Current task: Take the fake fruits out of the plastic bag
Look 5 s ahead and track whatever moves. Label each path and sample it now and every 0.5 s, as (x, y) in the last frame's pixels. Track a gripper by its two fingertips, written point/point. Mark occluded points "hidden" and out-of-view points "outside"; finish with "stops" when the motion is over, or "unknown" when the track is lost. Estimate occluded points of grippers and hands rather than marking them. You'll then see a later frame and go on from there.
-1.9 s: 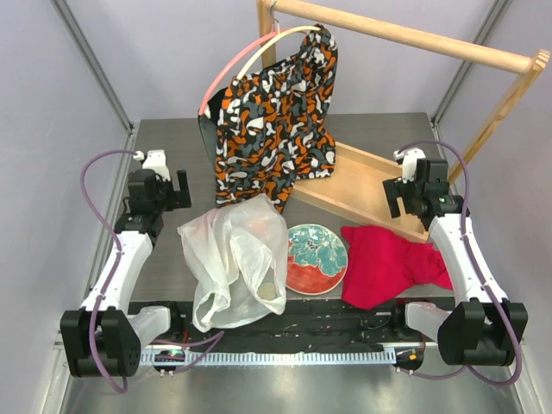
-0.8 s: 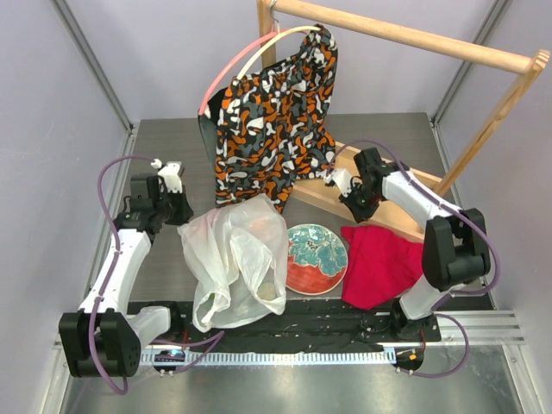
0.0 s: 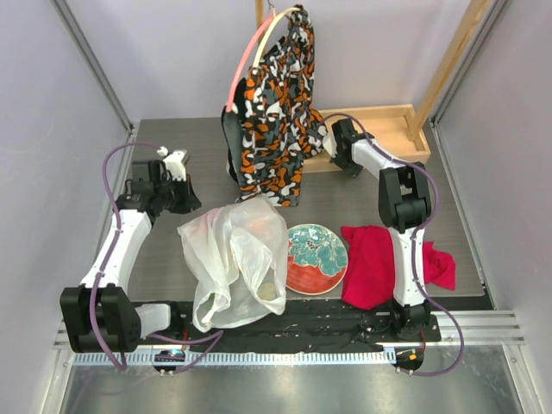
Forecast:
red cloth: (392, 264) (392, 264) (392, 264) (392, 264) (418, 244) (437, 214) stops
robot's left gripper: (199, 203)/(200, 203) (198, 198)/(198, 198) (192, 199)/(197, 201) (193, 218)/(198, 222) (200, 219)/(211, 240) (182, 220)/(199, 244) (159, 215)/(187, 217) (171, 221)/(194, 240) (139, 222)/(170, 234) (142, 226)/(173, 238) (175, 225)/(201, 254)
robot's right gripper: (358, 173)/(358, 173) (321, 172)/(321, 172) (314, 173)/(316, 170) (362, 248)/(362, 248) (416, 249)/(416, 249) (324, 207)/(331, 189) (294, 267)/(289, 247) (280, 299)/(275, 282) (256, 314)/(261, 294) (252, 319)/(256, 303) (244, 232)/(244, 232)

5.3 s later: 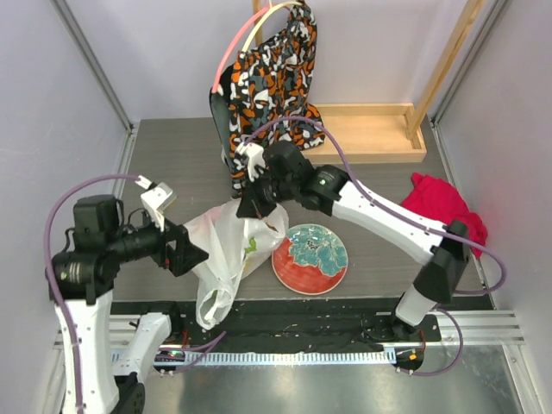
white plastic bag: (233, 253) (237, 238) (238, 235) (235, 233) (227, 217) (215, 190) (206, 192) (214, 199) (207, 197) (204, 200) (207, 206)
fake pineapple: hidden hidden hidden hidden hidden hidden (219, 181) hidden hidden hidden (218, 196)
yellow fake mango: hidden hidden hidden hidden hidden hidden (200, 208) (204, 218) hidden hidden (210, 221)
green fake lime: hidden hidden hidden hidden (204, 266) hidden (169, 214) (180, 223) hidden hidden (182, 228)
fake peach: hidden hidden hidden hidden hidden hidden (178, 204) hidden (182, 209) (180, 215) (179, 222)
robot's left gripper: (188, 233)/(209, 253) (212, 237)/(224, 263) (214, 246)/(221, 278) (207, 248)/(212, 267) (173, 247)/(173, 247) (126, 132)/(126, 132) (156, 211)/(157, 211) (169, 221)/(170, 221) (176, 202)/(176, 202) (172, 215)/(172, 215) (168, 223)/(169, 223)
robot's right gripper: (239, 213)/(239, 213) (237, 175)/(237, 175) (235, 169)/(235, 169) (240, 162)/(240, 162) (238, 150)/(238, 150) (230, 96)/(230, 96) (262, 151)/(266, 145) (250, 187)/(256, 166) (231, 214)/(231, 212) (220, 198)/(221, 197) (248, 212)/(249, 209)

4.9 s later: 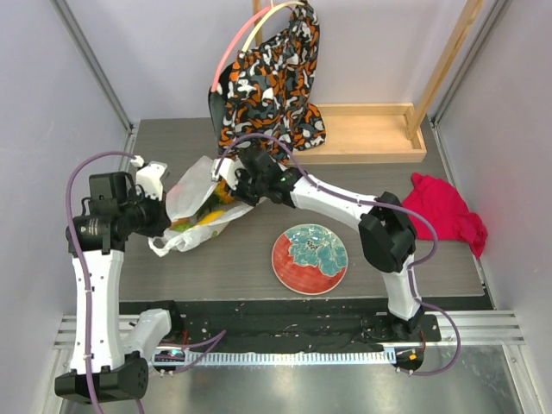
white plastic bag: (205, 204) (211, 213) (212, 213) (215, 211) (216, 209) (213, 213) (206, 217) (228, 223) (210, 205) (185, 201) (182, 203)
fake pineapple: (218, 196) hidden hidden hidden hidden (220, 194) (230, 186) (212, 174) (250, 115) (307, 189) (311, 229)
yellow fake mango: (210, 219) (210, 227) (211, 228) (212, 228) (212, 231) (215, 233) (210, 225) (244, 246) hidden (191, 224) (188, 219)
green fake lime: (183, 227) (181, 232) (183, 231) (183, 230) hidden hidden (196, 236) hidden hidden hidden hidden
red fake pepper: hidden hidden hidden hidden hidden hidden (199, 207) (231, 224) hidden (182, 190) hidden
robot's left gripper: (169, 222)/(169, 222) (169, 229)/(169, 229) (172, 225)/(173, 225) (176, 223)/(176, 223) (175, 219)/(175, 219) (174, 211)/(175, 211) (176, 205)/(177, 205) (184, 195)/(184, 195) (163, 136)/(164, 136) (149, 149)/(150, 149) (154, 172)/(155, 172)
robot's right gripper: (236, 199)/(237, 196) (239, 214)/(240, 208) (224, 214)/(224, 192) (202, 220)/(198, 198) (193, 206)/(193, 205) (198, 189)/(198, 189) (214, 161)/(214, 161) (208, 128)/(208, 128) (237, 59)/(237, 59) (304, 151)/(304, 151) (301, 202)/(301, 202)

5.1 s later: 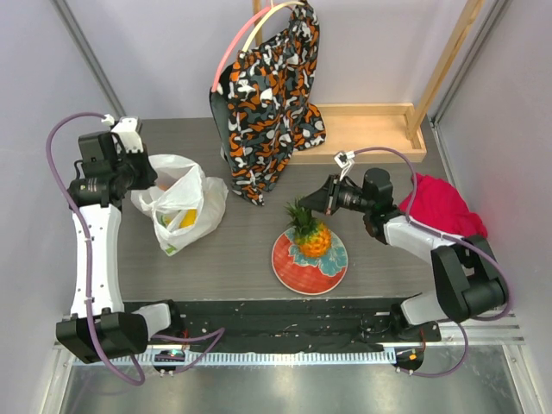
white plastic bag: (182, 203) (183, 203) (185, 204) (189, 208) (191, 218) (198, 225) (203, 229) (202, 231) (202, 233) (205, 230) (209, 228)
yellow fake mango: (187, 218) (187, 217) (190, 216) (196, 221) (203, 224) (206, 222) (208, 222) (211, 224) (207, 226) (208, 227) (258, 216)
green fake lime: hidden hidden hidden hidden (187, 225) (187, 229) (187, 233) (187, 235) stops
red fake pepper: hidden hidden hidden (180, 193) (184, 203) (184, 211) (183, 216) hidden hidden hidden hidden
robot's left gripper: (155, 174)/(155, 174) (161, 180)/(161, 180) (169, 188)/(169, 188) (168, 195)/(169, 195) (161, 199)/(162, 199) (151, 208)/(152, 209) (161, 231)/(161, 232) (162, 238)/(162, 238) (162, 239)/(162, 239) (166, 243)/(166, 244) (168, 246)/(169, 246)
robot's right gripper: (299, 202)/(299, 202) (299, 215)/(302, 210) (305, 214)/(312, 202) (265, 189)/(270, 174) (194, 205)/(196, 200) (239, 220)/(243, 216) (203, 235)/(211, 220) (200, 223)/(212, 207) (201, 230)/(211, 218) (207, 229)/(213, 214) (267, 228)/(270, 207)

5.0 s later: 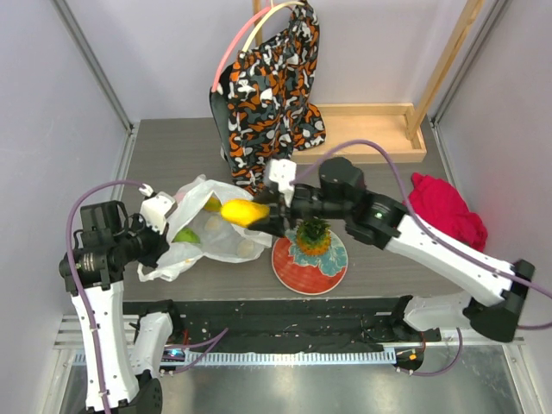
white plastic bag: (209, 228) (209, 227) (209, 227) (209, 227) (210, 227) (208, 225) (208, 225) (207, 226) (204, 231) (200, 247) (200, 247)
yellow fake mango: (244, 212) (296, 245) (325, 276) (328, 269) (331, 262) stops
green fake lime: (186, 238) (186, 238) (185, 237) (185, 237) (185, 236) (184, 235) (184, 235) (188, 237) (195, 240) (197, 248) (197, 248)
red fake pepper: hidden hidden hidden hidden hidden (185, 215) (184, 215) (183, 218) (182, 229) (179, 240) (179, 240)
yellow-green fake papaya: (211, 204) (211, 204) (210, 204) (210, 204) (210, 204) (207, 204) (209, 204) (213, 207) (209, 221) (204, 231) (204, 229)
fake peach: hidden hidden (172, 233) (172, 233) (172, 233) (172, 230) (172, 230) (171, 232) hidden (166, 256) (166, 257)
robot's left gripper: (168, 245)/(169, 245) (169, 245)/(169, 246) (169, 245)/(170, 245) (170, 247)/(170, 247) (172, 249)/(173, 249) (173, 244)/(173, 244) (171, 240)/(171, 240) (163, 236)/(164, 236) (152, 229)/(153, 229) (150, 247)/(150, 247) (150, 252)/(151, 253)
robot's right gripper: (249, 221)/(253, 200) (322, 271)/(317, 252) (336, 285)/(327, 270) (337, 276)/(329, 262) (341, 279)/(331, 259) (303, 203)/(306, 177) (218, 214)/(219, 207) (238, 227)/(243, 221) (235, 215)/(241, 207) (212, 241)/(217, 230) (205, 238)/(208, 225)

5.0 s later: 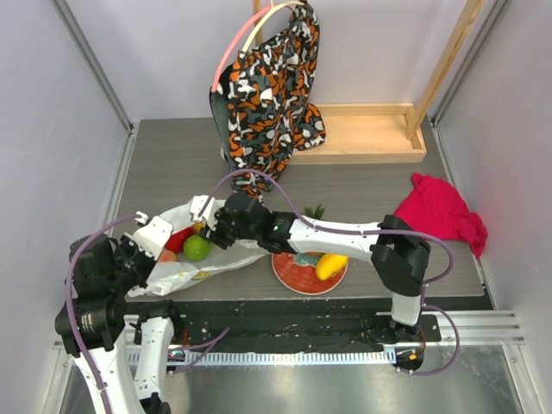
white plastic bag: (200, 247) (198, 246) (196, 241) (197, 239) (196, 242) (196, 243) (196, 243) (203, 249) (210, 254) (205, 251) (202, 248)
green fake lime: (197, 248) (196, 248) (191, 245) (189, 245) (188, 246) (188, 247) (188, 247) (198, 251) (206, 254) (204, 250) (202, 246)
red fake pepper: (179, 240) (179, 241) (174, 244) (174, 241) (175, 239) (175, 239) (175, 239) (184, 241) (191, 243) (188, 242) (184, 241)
yellow-green fake papaya: (204, 229) (202, 229) (198, 228) (197, 225) (197, 226) (198, 227) (198, 228) (209, 231) (217, 234) (213, 231) hidden
fake peach: (166, 257) (166, 257) (164, 257) (164, 257) (165, 258) (165, 258) (165, 258) (171, 262) stops
robot's left gripper: (150, 252)/(151, 253) (151, 250)/(152, 251) (152, 251)/(152, 251) (152, 253)/(153, 253) (152, 256)/(152, 256) (151, 255)/(153, 257) (153, 255)/(154, 255) (156, 255)/(157, 256) (159, 258)/(159, 258) stops
robot's right gripper: (205, 238)/(208, 225) (202, 246)/(209, 226) (205, 240)/(214, 222) (217, 235)/(217, 234) (266, 249)/(266, 248) (253, 256)/(252, 236) (242, 265)/(239, 258) (252, 276)/(244, 262) (219, 246)/(217, 236) (210, 242)/(211, 232) (214, 236)/(220, 215)

